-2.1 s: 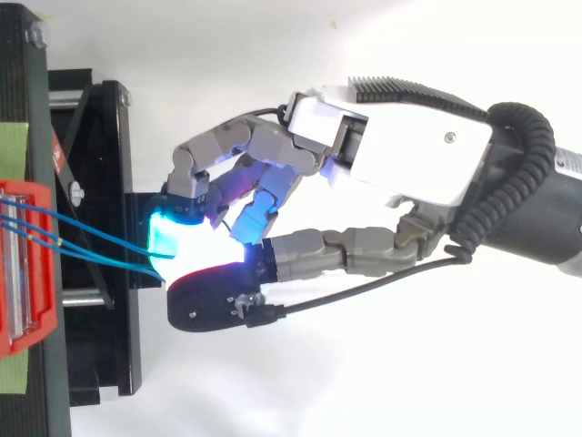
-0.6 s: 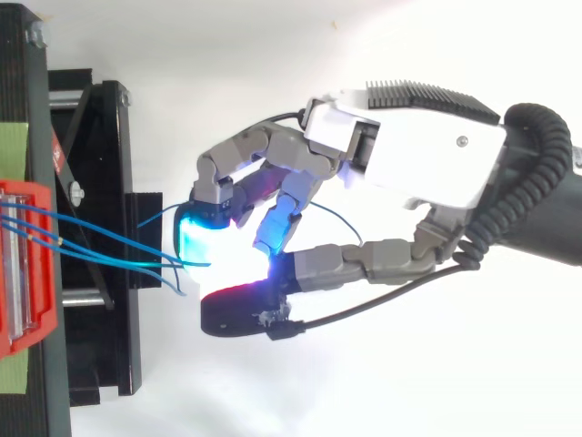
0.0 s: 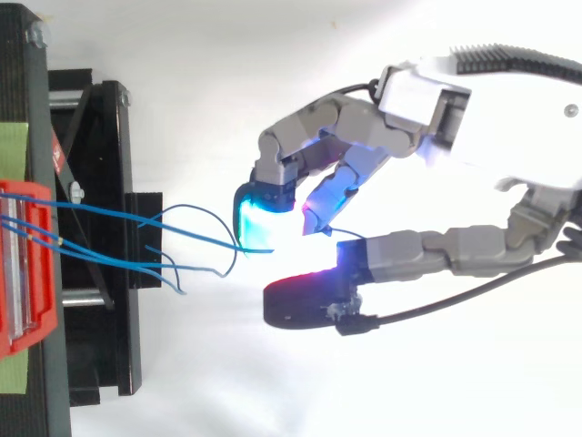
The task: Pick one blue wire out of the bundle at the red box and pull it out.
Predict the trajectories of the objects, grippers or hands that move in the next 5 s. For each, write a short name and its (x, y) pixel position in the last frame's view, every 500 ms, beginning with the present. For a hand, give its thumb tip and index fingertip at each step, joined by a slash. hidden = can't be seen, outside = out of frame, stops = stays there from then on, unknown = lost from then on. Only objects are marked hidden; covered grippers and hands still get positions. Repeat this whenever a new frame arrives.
blue wire: (185, 233) (191, 223) stops
grey and white robot hand: (270, 278)/(262, 255) (278, 265)/(270, 242) stops

